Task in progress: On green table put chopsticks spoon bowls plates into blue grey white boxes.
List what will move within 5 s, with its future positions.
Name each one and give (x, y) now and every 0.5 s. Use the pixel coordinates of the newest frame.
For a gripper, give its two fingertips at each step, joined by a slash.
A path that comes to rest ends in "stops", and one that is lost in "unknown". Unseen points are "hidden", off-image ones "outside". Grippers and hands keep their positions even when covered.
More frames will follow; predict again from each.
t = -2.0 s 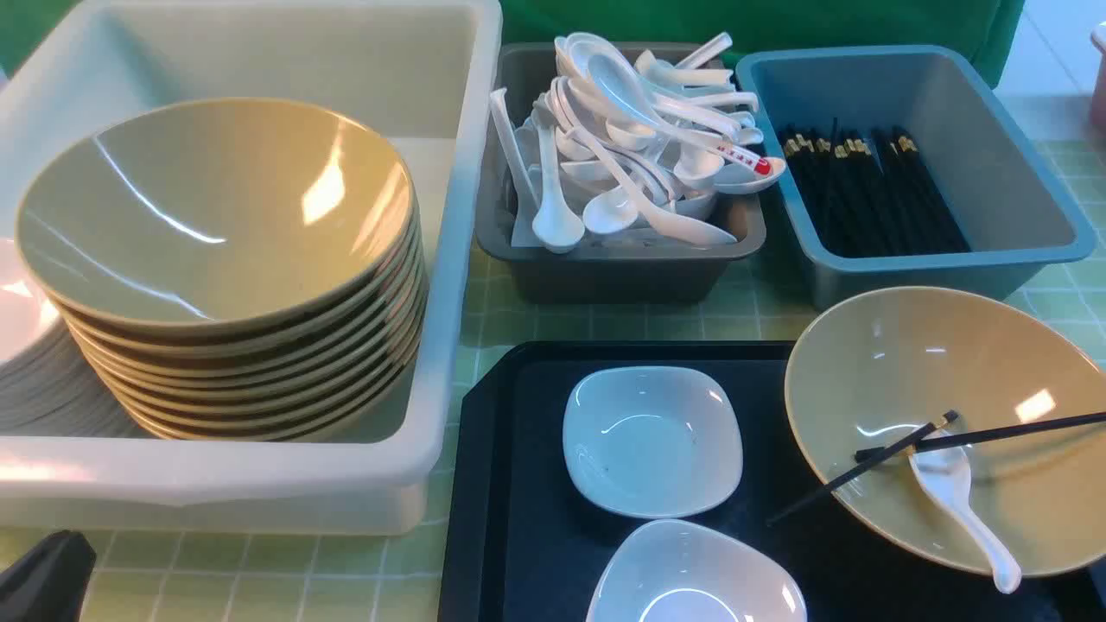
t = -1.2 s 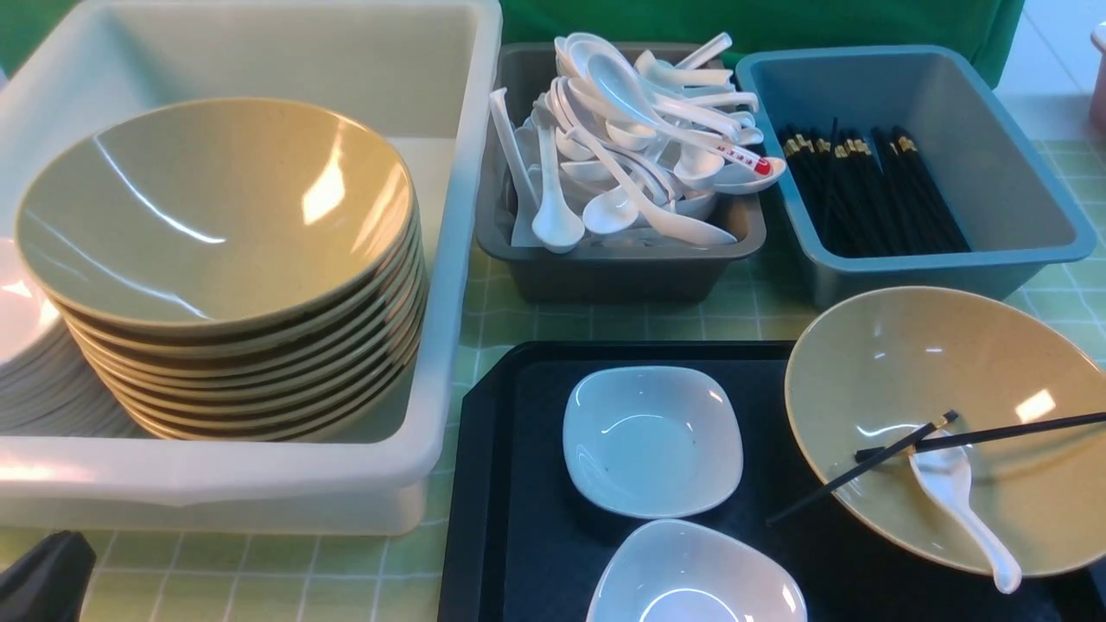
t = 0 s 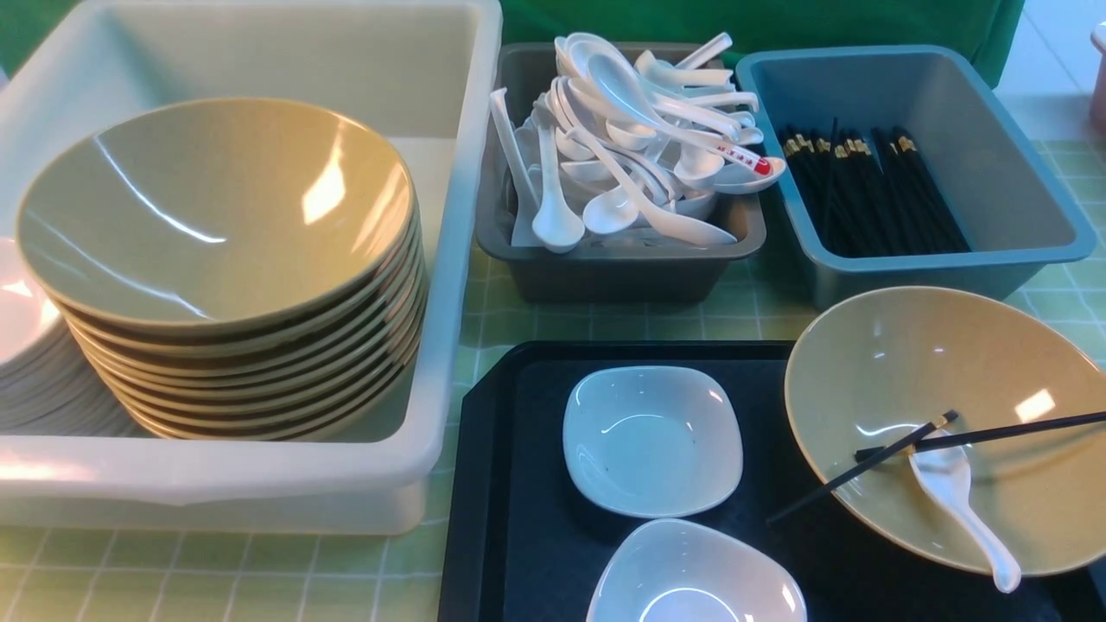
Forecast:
black chopstick with gold band: (862, 468) (862, 468) (862, 468) (862, 468) hidden hidden hidden (878, 194) stops
black chopstick with gold band: (989, 435) (989, 435) (989, 435) (989, 435) (989, 440) (989, 446) (989, 446) (989, 443) (989, 442) (989, 442) (989, 407)
robot's left gripper: outside outside (434, 337)/(434, 337) (524, 337)/(524, 337) (534, 362)/(534, 362) (533, 364)/(533, 364) (521, 334)/(521, 334) (520, 333)/(520, 333) (520, 356)/(520, 356) (522, 442)/(522, 442) (523, 457)/(523, 457)
robot's right gripper: outside outside (1004, 388)/(1015, 349) (901, 445)/(895, 408) (881, 445)/(877, 410) (867, 390)/(866, 381) (918, 71)/(926, 67) (890, 99)/(910, 95) (975, 209)/(984, 156) (1018, 421)/(1011, 366) (1012, 424)/(1010, 405)

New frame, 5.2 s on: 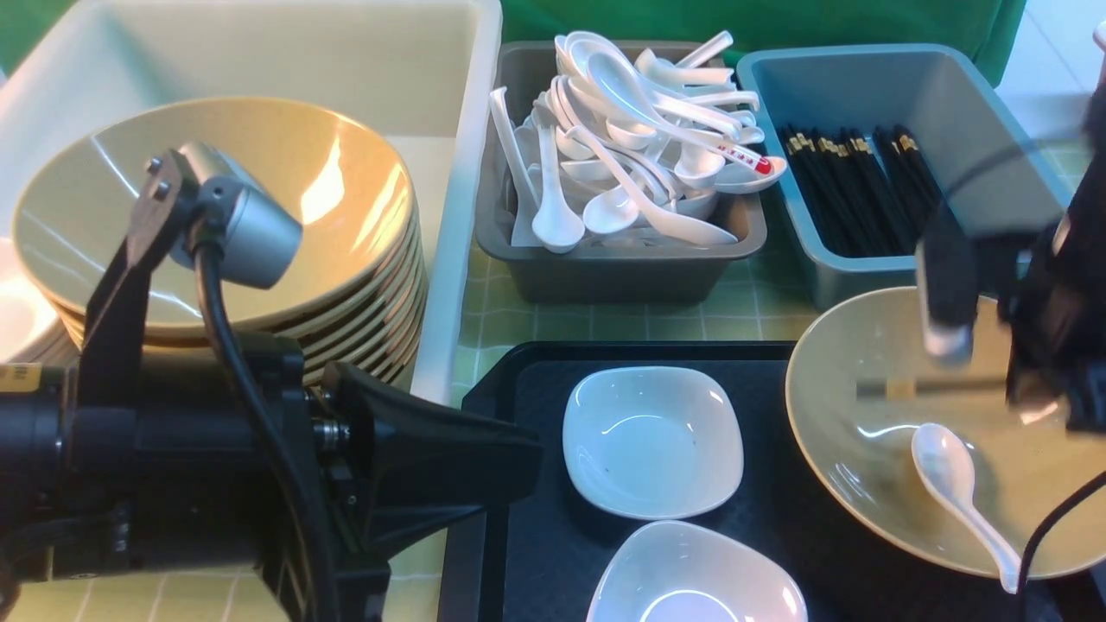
black chopstick with gold band: (989, 384) (1001, 130) (921, 160) (905, 194) stops
white soup spoon: (961, 501) (961, 501) (961, 501) (961, 501) (961, 501) (930, 463) (778, 270) (635, 89) (646, 105) (672, 144) (669, 145)
robot's left gripper: (523, 461)/(523, 461) (516, 419)/(516, 419) (505, 371)/(505, 371) (486, 431)/(486, 431) (352, 397)/(352, 397) (352, 422)/(352, 422) (350, 393)/(351, 393) (348, 369)/(348, 369) (348, 374)/(349, 374) (351, 407)/(351, 408) (422, 346)/(423, 346)
robot's right gripper: (1019, 362)/(1019, 356) (978, 67)/(984, 66) (921, 104)/(950, 108) (996, 75)/(1063, 63) (963, 448)/(1030, 445) (924, 497)/(969, 494) (845, 214)/(867, 211) (627, 81)/(645, 78) (606, 44)/(655, 31) outside (1068, 210)/(1072, 207)

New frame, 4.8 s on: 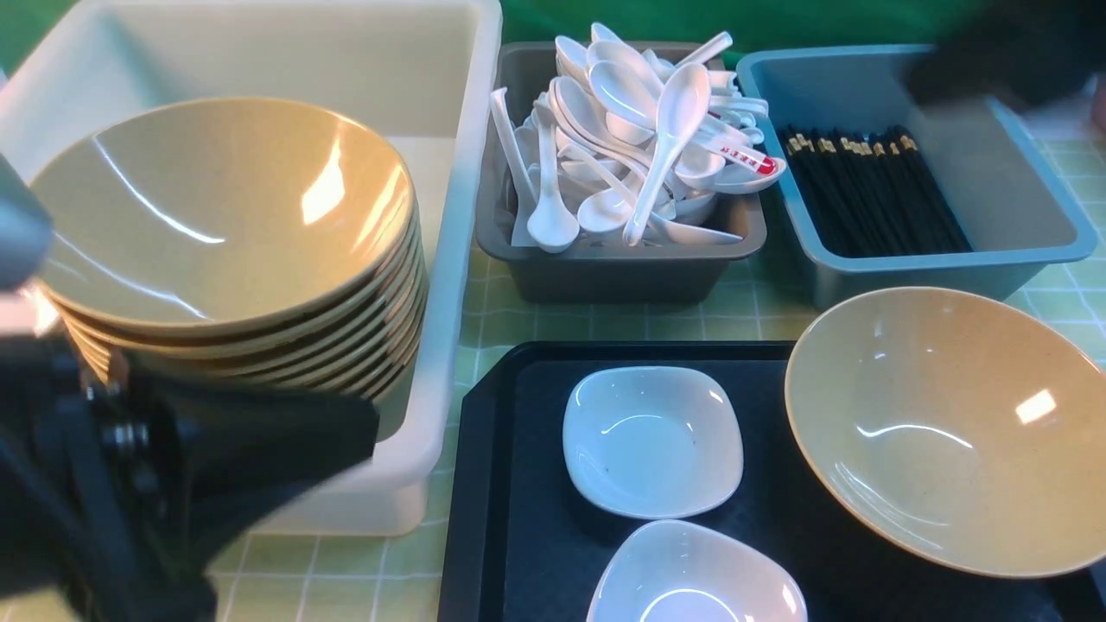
large tan bowl: (959, 430) (959, 430) (970, 440) (970, 448) (805, 382) (535, 268) (264, 153) (174, 141) (204, 199) stops
robot's left gripper: (354, 426)/(355, 426) (607, 316)/(631, 319) (794, 379)/(864, 384) (795, 372)/(851, 385) (811, 391)/(814, 391) (588, 13)/(590, 13) outside (32, 222)/(39, 214) outside/(19, 166) (201, 250)/(296, 247) (389, 354)/(470, 375)
robot's right gripper: (917, 21)/(924, 16) outside outside outside outside outside (947, 260)/(951, 251) (929, 276)/(933, 267) (925, 268)/(931, 256) (791, 324)/(828, 310) (755, 387)/(794, 388)

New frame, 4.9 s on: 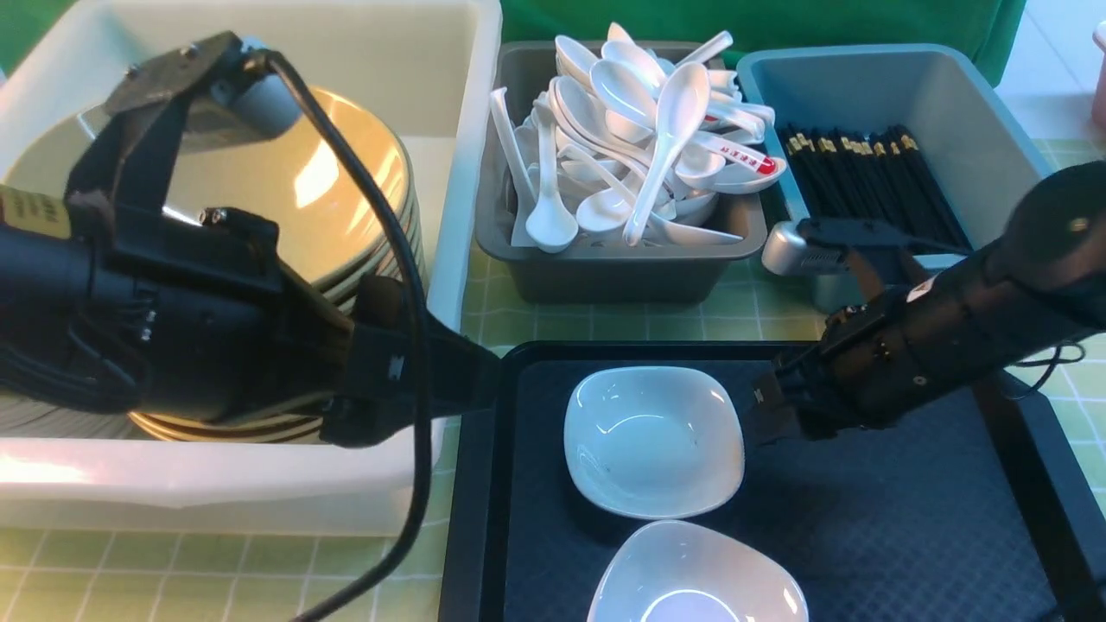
small white square dish: (653, 441) (653, 441) (734, 458) (815, 476) (880, 491) (880, 491) (880, 491) (729, 358) (479, 136) (256, 66) (76, 224)
robot's left gripper: (387, 357)/(471, 378) (394, 354)/(464, 372) (397, 365)/(459, 382) (414, 324)/(475, 335) (474, 295)/(531, 312) (702, 386)/(758, 406) (760, 440)/(810, 452) (814, 460)/(816, 461) (672, 101)/(675, 100) outside outside
robot's right gripper: (758, 389)/(798, 387) (722, 389)/(758, 394) (805, 364)/(810, 365) (967, 443)/(975, 446) (980, 423)/(1038, 420) (1028, 326)/(1099, 294) (1056, 408)/outside (1064, 400)/outside (1058, 150)/(1062, 145) (713, 89)/(715, 85) (586, 199)/(587, 195)

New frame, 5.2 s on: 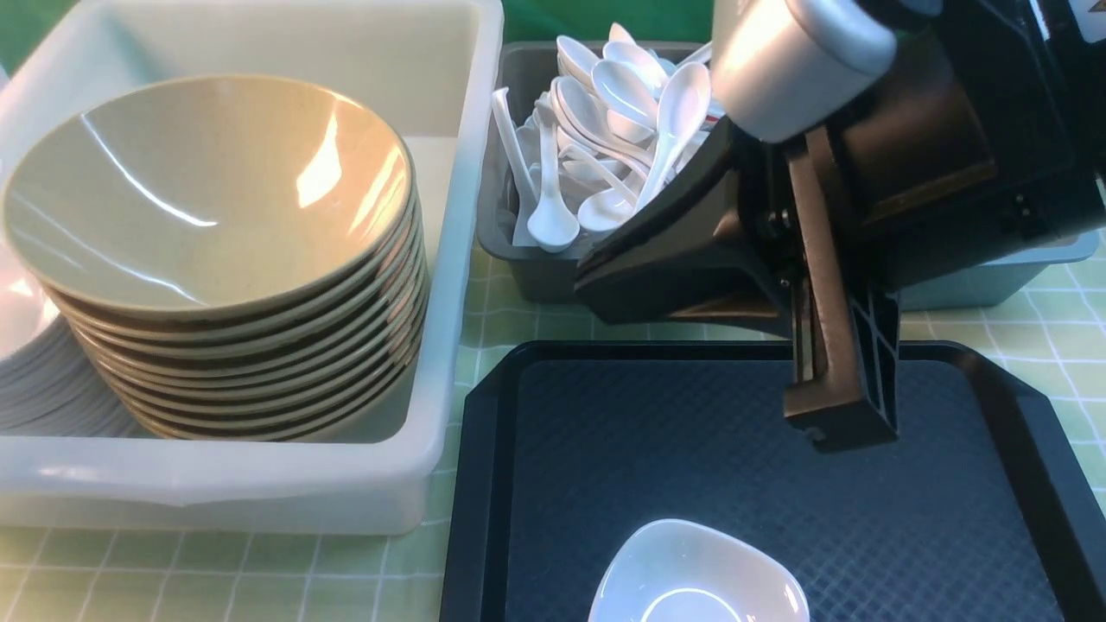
small white square dish: (696, 598) (696, 598) (696, 598) (696, 598) (696, 598) (696, 598) (691, 524) (574, 207) hidden (3, 289) (3, 289)
robot's left gripper: outside outside outside (348, 279)/(428, 299) (642, 488)/(685, 529) (634, 538)/(674, 568) (658, 559)/(660, 560) (243, 61)/(246, 60) outside outside outside
robot's right gripper: (586, 199)/(587, 194) (584, 195)/(587, 187) (642, 194)/(646, 185) (896, 303)/(900, 290) (1003, 357)/(1007, 338) (1010, 399)/(1013, 377) (1006, 392)/(1010, 367) (826, 214)/(834, 192) (598, 228)/(606, 208) (598, 248)/(606, 224) (671, 270)/(679, 245)

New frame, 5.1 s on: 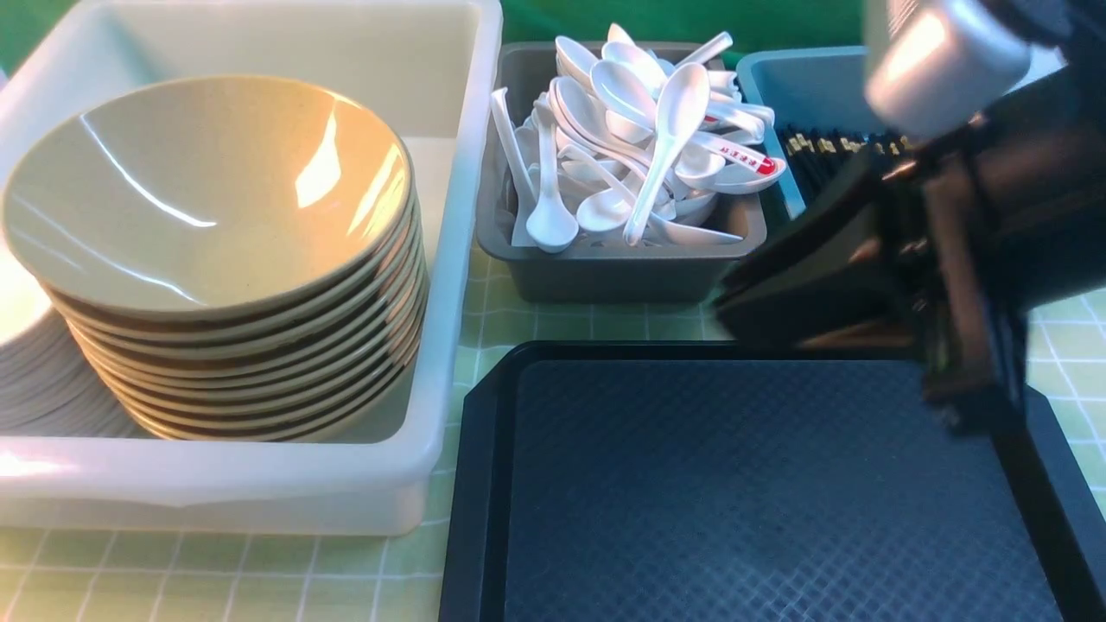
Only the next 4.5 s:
robot's left gripper: outside outside (71, 581)/(71, 581) (74, 605)/(75, 605) (60, 523)/(60, 523) (103, 566)/(103, 566) stops
robot's right gripper: (723, 242)/(733, 219) (1030, 246)/(1054, 229) outside outside outside outside outside outside outside outside

